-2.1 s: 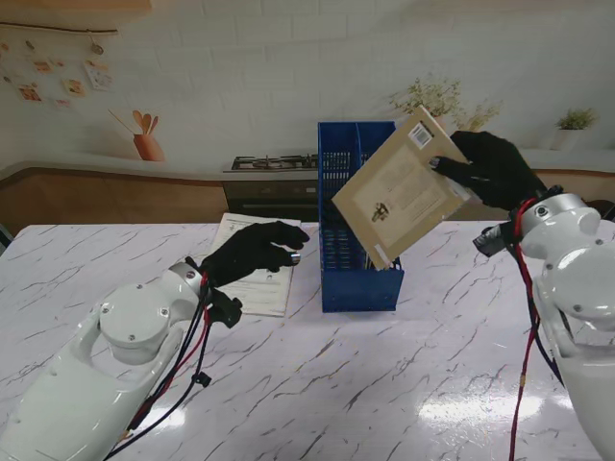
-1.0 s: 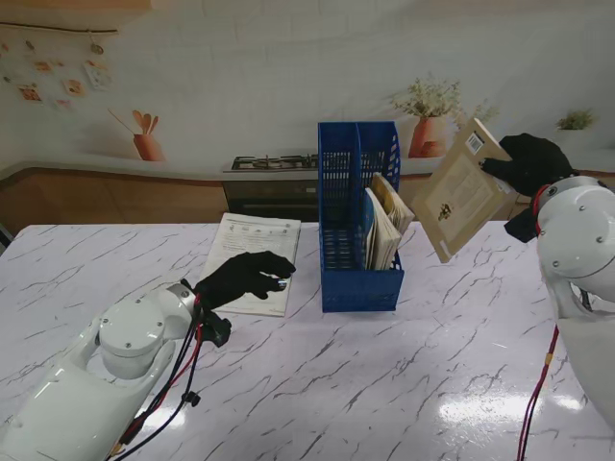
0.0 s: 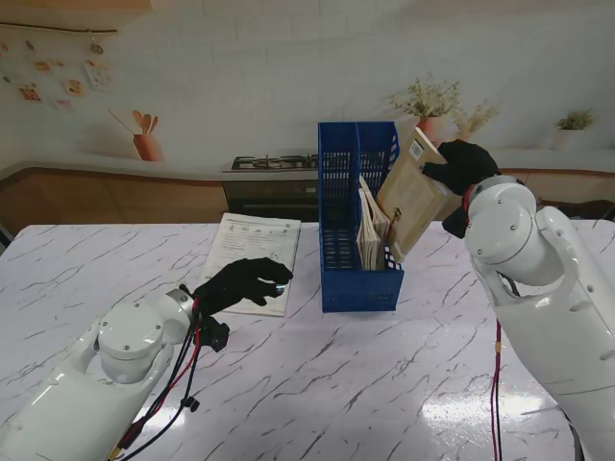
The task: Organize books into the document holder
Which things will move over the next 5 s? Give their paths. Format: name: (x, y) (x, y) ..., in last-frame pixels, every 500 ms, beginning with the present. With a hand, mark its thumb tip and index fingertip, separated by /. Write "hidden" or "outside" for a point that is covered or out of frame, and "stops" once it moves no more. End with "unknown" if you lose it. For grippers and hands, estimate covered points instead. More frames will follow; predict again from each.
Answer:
tan paperback book: (412, 194) (401, 200) (396, 220) (394, 233) stops
left hand: (283, 289)/(292, 276) (281, 289)/(291, 276) (281, 290)/(291, 277) (281, 290)/(291, 278) (281, 291)/(290, 279) (281, 292)/(290, 279) (280, 291)/(289, 279) (278, 293)/(287, 280) (272, 292)/(281, 279) (262, 288)/(269, 275) (248, 272)/(252, 258)
right hand: (422, 168)/(432, 153) (405, 173)/(415, 158) (393, 197)/(402, 181) (390, 210)/(400, 197) (387, 209)/(398, 198) (386, 199)/(400, 194) (398, 208)/(411, 201) (392, 252)/(399, 241) (387, 278)/(394, 266) (364, 299)/(370, 287) (361, 303)/(366, 292)

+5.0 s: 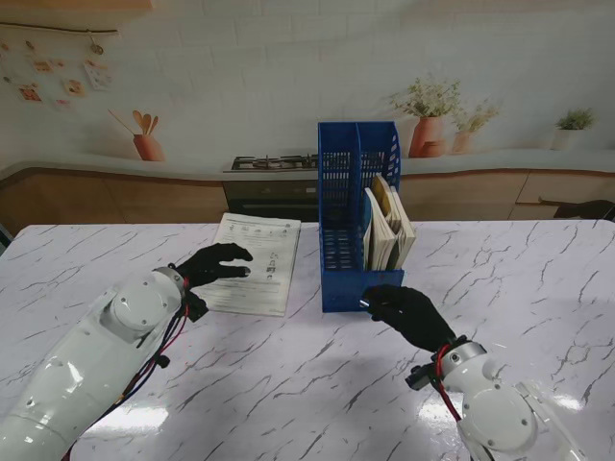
white printed workbook: (251, 264) (253, 269) (255, 297) (256, 303) (256, 305) (264, 315) (279, 351) (293, 376) (296, 380) (298, 385) (322, 399)
left hand: (248, 272)/(252, 258) (259, 287)/(256, 280) (262, 323)/(262, 325) (258, 305)/(257, 306) (252, 273)/(248, 270) (257, 280)/(257, 283) (264, 325)/(266, 330) (268, 355)/(270, 363) (274, 314)/(277, 320) (290, 314)/(293, 321) (307, 335)/(310, 344)
right hand: (361, 303)/(366, 292) (363, 304)/(368, 293) (363, 312)/(366, 301) (364, 313)/(366, 303) (365, 313)/(366, 303) (364, 315)/(365, 304) (365, 320)/(368, 310) (366, 325)/(370, 314) stops

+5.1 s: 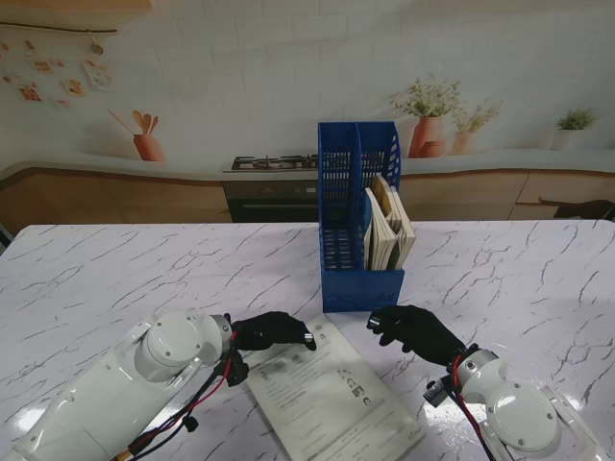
white printed workbook: (328, 402) (339, 413) (344, 419) (346, 419) (350, 421) (358, 424) (361, 422) (363, 410) (368, 390) stops
left hand: (310, 339)/(313, 349) (327, 344)/(330, 355) (328, 348)/(328, 361) (300, 356)/(291, 375) (299, 363)/(288, 385) (310, 351)/(303, 372) (313, 347)/(310, 367) (320, 331)/(319, 349) (319, 313)/(322, 327) (314, 311)/(312, 326) (310, 315)/(302, 335)
right hand: (369, 324)/(372, 314) (370, 325)/(372, 316) (370, 326)/(373, 318) (370, 328)/(373, 319) (373, 331)/(374, 328) (373, 343)/(373, 355) (366, 358)/(368, 373) (362, 349)/(365, 361) (371, 336)/(375, 343) (380, 333)/(396, 351) (388, 328)/(421, 361)

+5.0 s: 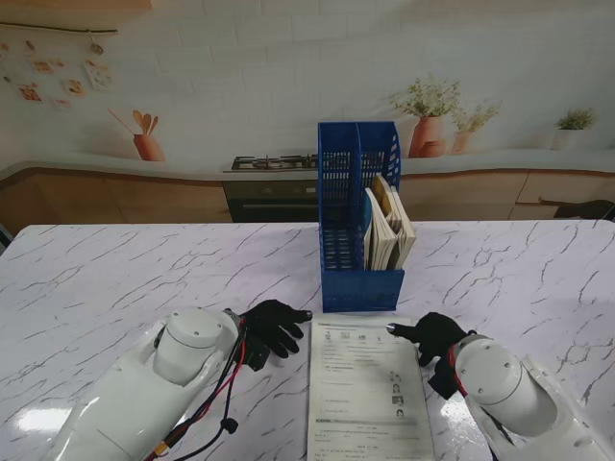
white printed workbook: (368, 390) (367, 389) (367, 388) (368, 388) (364, 383) (355, 365) (343, 333) (337, 313) (335, 305) (333, 298) (331, 295)
left hand: (310, 315)/(302, 335) (314, 315)/(307, 337) (320, 321)/(315, 338) (325, 337)/(318, 337) (320, 335)/(314, 327) (313, 316)/(308, 299) (303, 287)/(302, 263) (300, 268)/(300, 239) (301, 257)/(302, 228) (302, 247)/(303, 217) (302, 238)/(304, 208)
right hand: (388, 328)/(421, 361) (388, 328)/(419, 361) (386, 327)/(417, 361) (383, 327)/(413, 360) (388, 319)/(412, 335) (394, 294)/(411, 287) (391, 249)/(406, 238) (383, 222)/(395, 205) (371, 228)/(378, 206) (360, 234)/(362, 207) (354, 237)/(352, 209)

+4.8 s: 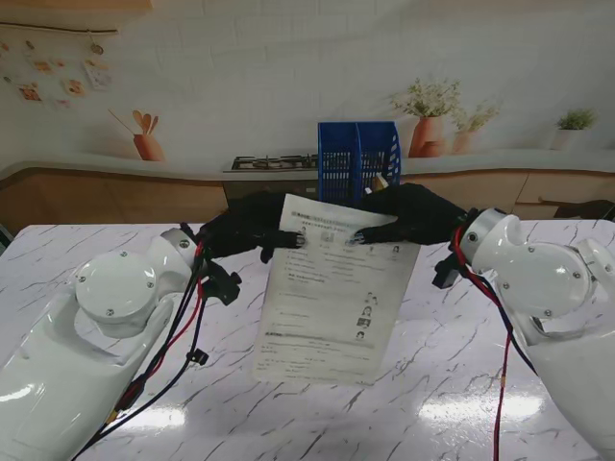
white printed workbook: (332, 293) (330, 298) (331, 283) (344, 233) (370, 213) (395, 200) (385, 188) (375, 177) (367, 173) (359, 178) (351, 183)
left hand: (303, 240)/(304, 210) (302, 235)/(304, 205) (295, 224)/(296, 196) (261, 227)/(267, 206) (251, 247)/(258, 231) (250, 265)/(258, 252) (249, 270)/(257, 258) (248, 276)/(256, 264) (247, 280)/(255, 268) (246, 282)/(255, 270) (245, 284)/(254, 273)
right hand: (354, 238)/(352, 207) (355, 235)/(352, 211) (355, 217)/(353, 196) (371, 174)/(377, 156) (391, 149)/(401, 128) (412, 135)/(423, 113) (404, 128)/(414, 107) (395, 120)/(406, 100) (385, 119)/(396, 99) (373, 127)/(383, 106) (361, 135)/(371, 114)

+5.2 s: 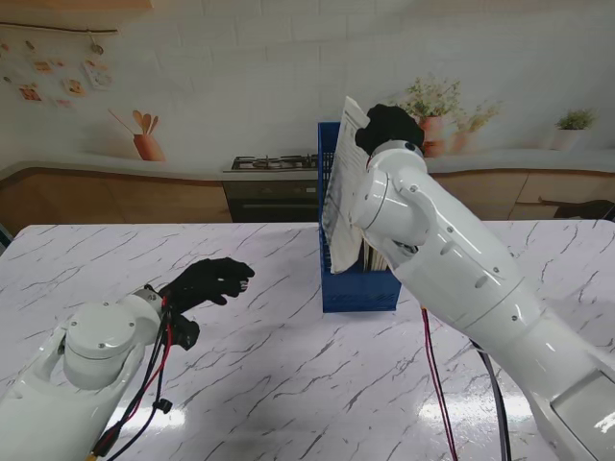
white printed workbook: (348, 184) (345, 176) (341, 186) (340, 202) (339, 209) (341, 210) (343, 210) stops
right hand: (357, 137)/(366, 116) (352, 132)/(363, 108) (345, 144)/(355, 120) (340, 164)/(351, 140) (337, 174)/(348, 150) (328, 165)/(349, 148) (330, 155)/(355, 139) (360, 161)/(377, 146) (398, 195)/(413, 183) (419, 242)/(428, 232) (427, 277)/(432, 265)

